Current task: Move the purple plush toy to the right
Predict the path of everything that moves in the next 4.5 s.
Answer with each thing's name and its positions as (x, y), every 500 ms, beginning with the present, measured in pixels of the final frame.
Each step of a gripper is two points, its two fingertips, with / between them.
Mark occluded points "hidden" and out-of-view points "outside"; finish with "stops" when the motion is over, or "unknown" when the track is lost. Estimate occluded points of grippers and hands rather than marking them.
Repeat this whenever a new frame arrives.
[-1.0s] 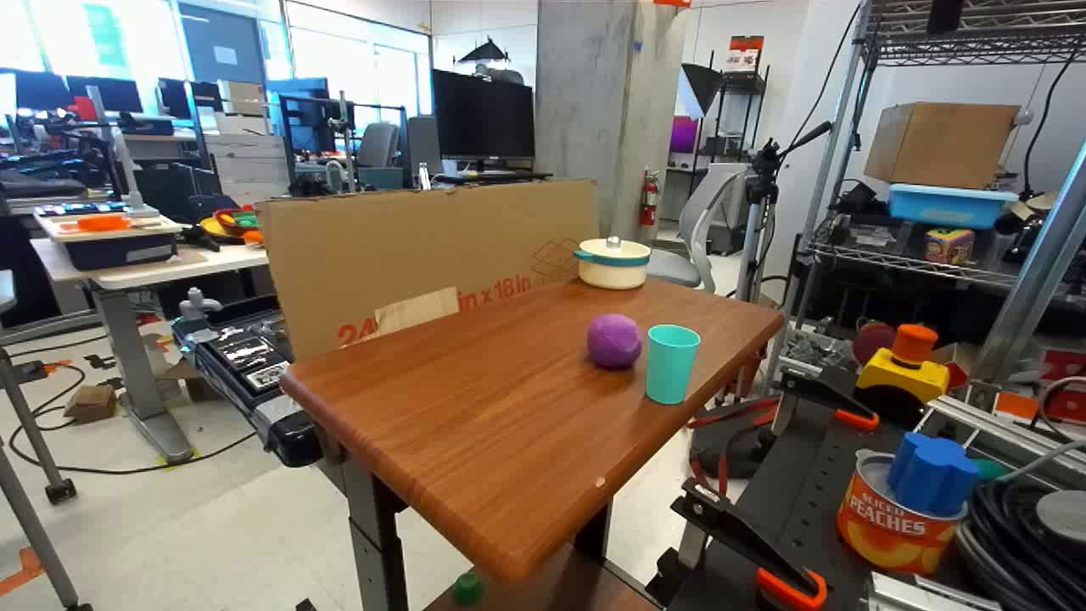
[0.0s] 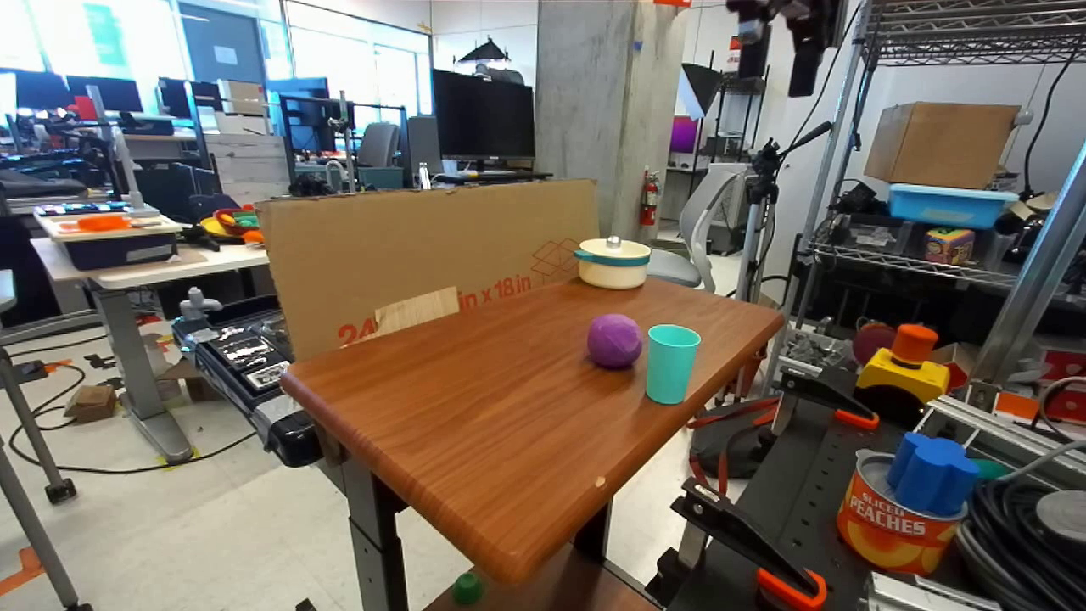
purple plush toy: (614, 341) (614, 341) (614, 341) (615, 338) (625, 295) (636, 251) (686, 240) (695, 271) (701, 287) (704, 287)
gripper: (799, 97)/(753, 82) (702, 206)/(643, 214) (669, 281)/(610, 301) (650, 310)/(593, 332) (633, 333)/(608, 344) (631, 260)/(616, 262) (698, 240)/(684, 241) (702, 276)/(688, 278) (708, 289)/(691, 293) (733, 269)/(686, 286)

